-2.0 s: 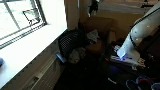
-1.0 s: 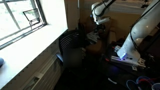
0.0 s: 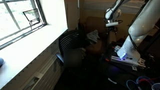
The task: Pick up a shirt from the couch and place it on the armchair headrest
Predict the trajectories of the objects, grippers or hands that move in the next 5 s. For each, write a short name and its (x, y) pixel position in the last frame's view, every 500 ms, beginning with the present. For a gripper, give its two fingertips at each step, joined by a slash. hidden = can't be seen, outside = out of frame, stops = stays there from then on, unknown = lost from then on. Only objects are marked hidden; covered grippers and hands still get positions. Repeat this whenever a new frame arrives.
gripper: (115, 34)/(108, 35) (112, 34)/(106, 34) (113, 28)/(108, 26) (111, 27)/(107, 25) (100, 30)/(99, 27) (99, 35)/(98, 32) (98, 34)/(98, 32) (94, 38)/(96, 37) (95, 39)/(96, 37) (97, 41)/(97, 39) (93, 41)/(95, 38)

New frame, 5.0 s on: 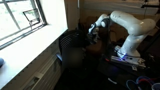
gripper: (93, 41)/(95, 38) (93, 40)/(95, 38) (93, 40)/(94, 37) (94, 40)/(95, 37) (94, 41)/(95, 38) (93, 40)/(94, 37) (93, 41)/(93, 38) (93, 40)/(93, 39) (93, 40)/(93, 40) (93, 35)/(93, 35) (95, 25)/(95, 24)

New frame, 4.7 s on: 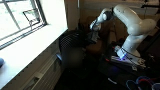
light blue shirt: (93, 36) (92, 33) (92, 31) (92, 27) (83, 19) (75, 15) (69, 17) (53, 24) (58, 23) (60, 25) (60, 30)
gripper: (94, 30)/(94, 30) (96, 18)/(96, 18) (91, 17)/(91, 17) (91, 10)/(91, 10) outside outside outside outside outside outside (50, 5)/(50, 5)

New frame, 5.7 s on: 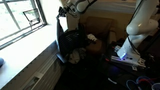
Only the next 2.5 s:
light blue shirt: (61, 36) (62, 39) (65, 38) (65, 39) (64, 41) (64, 41)
gripper: (57, 16)/(57, 16) (66, 26)/(66, 25) (78, 23)/(78, 23) (79, 24)/(79, 24) (84, 35)/(83, 35) (84, 36)/(83, 35)

